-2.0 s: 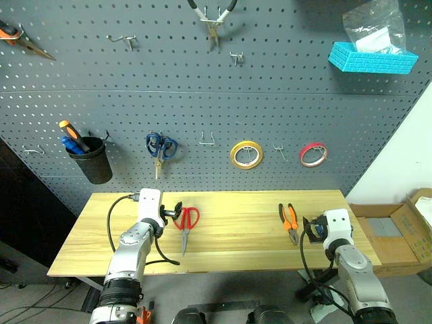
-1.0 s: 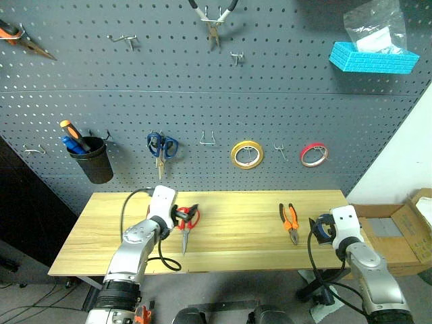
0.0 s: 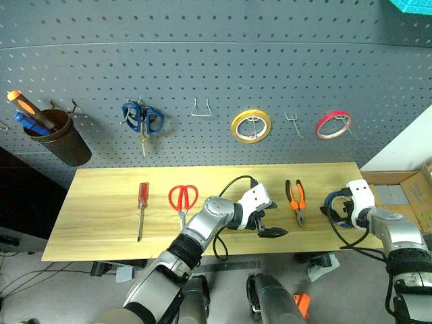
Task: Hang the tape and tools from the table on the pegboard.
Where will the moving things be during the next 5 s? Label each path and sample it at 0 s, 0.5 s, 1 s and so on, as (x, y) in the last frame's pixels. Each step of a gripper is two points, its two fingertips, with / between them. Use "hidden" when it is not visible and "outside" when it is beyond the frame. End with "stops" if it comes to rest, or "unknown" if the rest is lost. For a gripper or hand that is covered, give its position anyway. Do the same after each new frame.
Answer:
blue tape roll: (341, 208) (341, 208) (337, 200) (329, 182) (310, 155) (282, 159) (287, 160) (271, 157) (274, 159) (287, 152) (294, 138)
orange and black pliers: (296, 202) (298, 202) (296, 204) (291, 211) (286, 216) (286, 217) (286, 217) (287, 218) (288, 219) (294, 213) (294, 205)
red-handled scissors: (183, 207) (183, 207) (183, 210) (182, 218) (182, 225) (182, 227) (182, 227) (183, 227) (184, 227) (186, 218) (183, 211)
red-handled screwdriver: (142, 210) (142, 210) (142, 213) (143, 221) (141, 228) (142, 230) (142, 231) (143, 231) (144, 231) (146, 221) (142, 215)
left gripper: (277, 206)/(288, 232) (281, 208)/(291, 235) (270, 194)/(284, 218) (245, 167)/(267, 186) (236, 156)/(259, 172) (234, 152)/(257, 167) (238, 154)/(261, 169) (237, 157)/(260, 172) (232, 190)/(254, 207) (239, 208)/(260, 226) (237, 211)/(258, 230)
right gripper: (320, 208)/(344, 200) (322, 211)/(340, 207) (323, 207)/(331, 203) (308, 199)/(315, 192) (291, 174)/(297, 166) (270, 179)/(274, 171) (277, 180)/(280, 171) (274, 192)/(288, 168) (286, 225)/(304, 205) (281, 211)/(301, 200) (289, 200)/(315, 194)

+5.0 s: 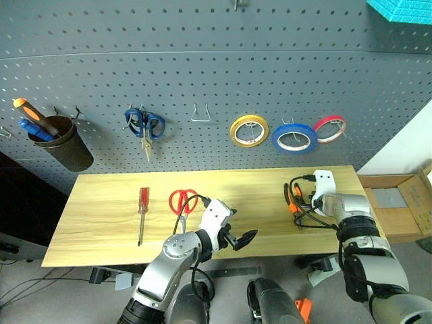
blue tape roll: (294, 138) (293, 137) (291, 135) (289, 135) (289, 135) (295, 134) (296, 138) (291, 152) (302, 159) (303, 161) (305, 161)
orange and black pliers: (294, 205) (295, 203) (296, 202) (296, 201) (295, 201) (296, 202) (281, 198) (229, 135) (214, 82) (227, 88) (231, 98)
red-handled scissors: (183, 211) (182, 208) (182, 207) (181, 207) (181, 207) (181, 207) (183, 209) (186, 217) (195, 216) stops
red-handled screwdriver: (142, 215) (141, 213) (140, 212) (139, 211) (139, 211) (139, 211) (142, 212) (146, 219) (158, 215) stops
left gripper: (237, 211)/(258, 230) (237, 212)/(258, 231) (237, 213)/(259, 232) (236, 214)/(258, 234) (234, 215)/(257, 234) (236, 217)/(258, 236) (215, 194)/(238, 209) (186, 146)/(216, 160) (165, 132)/(196, 139) (182, 130)/(209, 137) (187, 134)/(214, 144)
right gripper: (289, 200)/(315, 194) (287, 196)/(312, 192) (285, 193)/(310, 189) (284, 194)/(308, 190) (284, 193)/(304, 190) (286, 194)/(300, 191) (269, 195)/(283, 189) (212, 135)/(233, 120) (196, 80)/(221, 67) (211, 84)/(234, 71) (217, 94)/(239, 82)

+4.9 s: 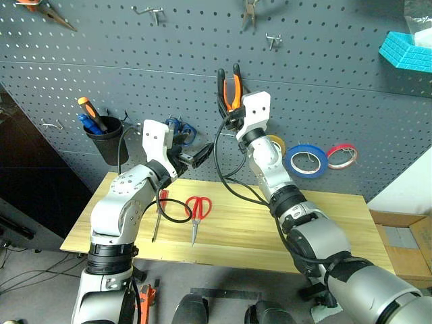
orange and black pliers: (231, 99) (231, 98) (231, 100) (229, 102) (233, 112) (233, 98) (235, 94) (238, 98) (240, 102) (239, 110) (236, 116)
red-handled screwdriver: (160, 214) (161, 213) (161, 213) (163, 212) (165, 212) (164, 212) (165, 211) stops
left gripper: (188, 134)/(214, 143) (186, 138)/(213, 146) (185, 138)/(212, 147) (184, 139)/(210, 149) (184, 142)/(210, 152) (185, 144)/(211, 155) (183, 147)/(210, 157) (182, 147)/(209, 158) (181, 148)/(208, 159) (184, 146)/(211, 156) (194, 149)/(220, 160)
right gripper: (217, 94)/(239, 82) (216, 93)/(239, 82) (217, 96)/(239, 85) (216, 97)/(238, 87) (219, 107)/(241, 98) (219, 92)/(242, 84) (221, 88)/(244, 80) (224, 92)/(247, 84) (227, 96)/(250, 88) (224, 112)/(251, 102) (230, 132)/(258, 117)

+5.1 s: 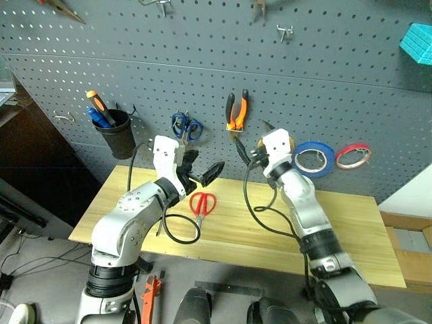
blue tape roll: (313, 159) (298, 153) (301, 148) (299, 149) (297, 150) (295, 151) (294, 159) (293, 159) (294, 155) (295, 153) (296, 152)
orange and black pliers: (236, 115) (217, 115) (217, 108) (216, 110) (215, 111) (215, 113) (216, 123) (215, 123) (215, 119) (216, 115) (215, 115)
red-handled scissors: (201, 212) (192, 215) (190, 210) (189, 210) (186, 209) (184, 209) (179, 200) (180, 216) (181, 218) (183, 221) (188, 219)
red-handled screwdriver: (165, 209) (153, 213) (151, 209) (151, 210) (151, 212) (151, 213) (153, 219) (153, 219) (153, 217) stops
left gripper: (198, 151)/(224, 162) (171, 197)/(202, 198) (163, 231)/(191, 231) (168, 225)/(189, 225) (172, 217)/(184, 218) (175, 209)/(180, 210) (169, 197)/(175, 198) (172, 206)/(178, 207) (174, 223)/(178, 223) (158, 235)/(184, 239) (165, 234)/(190, 237)
right gripper: (234, 136)/(262, 120) (242, 198)/(261, 173) (239, 223)/(250, 194) (241, 215)/(253, 187) (242, 204)/(258, 176) (243, 192)/(263, 165) (244, 178)/(267, 155) (244, 184)/(268, 160) (243, 183)/(265, 159) (240, 202)/(254, 174) (242, 230)/(246, 196)

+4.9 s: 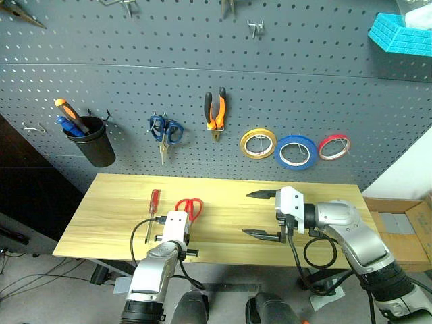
blue tape roll: (296, 153) (296, 152) (297, 152) (297, 151) (296, 151) (297, 151) (296, 151) (296, 151) (294, 153) (295, 160) (298, 164)
orange and black pliers: (215, 115) (215, 115) (215, 115) (215, 113) (215, 113) (215, 113) (215, 113) (215, 113) (215, 117) (220, 124) (223, 128)
red-handled scissors: (186, 218) (195, 221) (200, 223) (200, 222) (200, 222) (200, 219) (196, 211) (193, 198) (185, 178) (156, 164) (140, 158)
red-handled screwdriver: (152, 215) (152, 215) (152, 215) (152, 214) (152, 213) (152, 213) (152, 213) (152, 214) (151, 216) (156, 219) (159, 220)
left gripper: (164, 234)/(189, 237) (169, 233)/(194, 236) (175, 234)/(201, 237) (179, 226)/(203, 233) (183, 232)/(201, 236) (187, 230)/(198, 233) (188, 224)/(195, 226) (187, 213)/(192, 214) (178, 196)/(184, 198) (152, 184)/(159, 186) (136, 178)/(145, 179)
right gripper: (242, 230)/(246, 196) (242, 231)/(245, 196) (242, 232)/(245, 196) (240, 229)/(245, 194) (240, 227)/(246, 193) (241, 224)/(246, 191) (242, 221)/(248, 188) (242, 217)/(248, 184) (239, 209)/(247, 176) (228, 196)/(238, 161) (220, 176)/(233, 139)

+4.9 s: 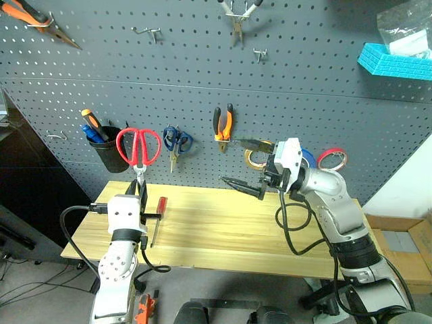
blue tape roll: (297, 164) (300, 165) (299, 165) (299, 165) (297, 165) (296, 164) (296, 160) (300, 152) (305, 140) (306, 134) (306, 134)
orange and black pliers: (223, 128) (225, 128) (225, 128) (225, 128) (223, 128) (222, 128) (221, 123) (219, 112) (215, 95) (211, 88) (210, 87)
red-handled scissors: (139, 159) (143, 151) (149, 153) (159, 153) (161, 157) (167, 148) (164, 143) (159, 135) (150, 123) (143, 119) (143, 118)
red-handled screwdriver: (159, 220) (160, 219) (160, 219) (160, 219) (159, 220) (158, 220) (157, 217) (154, 211) (148, 203) (143, 200) (141, 200)
left gripper: (136, 180)/(144, 181) (140, 170)/(148, 171) (145, 172)/(153, 173) (154, 172)/(161, 173) (153, 173)/(164, 176) (140, 182)/(173, 186) (128, 186)/(163, 187) (117, 193)/(154, 192) (120, 193)/(157, 191) (132, 188)/(152, 188) (138, 187)/(146, 188)
right gripper: (220, 178)/(233, 140) (219, 170)/(234, 135) (221, 170)/(236, 135) (221, 170)/(238, 136) (222, 171)/(238, 137) (226, 179)/(242, 145) (215, 200)/(228, 169) (204, 210)/(215, 180) (198, 204)/(210, 174) (201, 201)/(214, 171) (203, 198)/(216, 169)

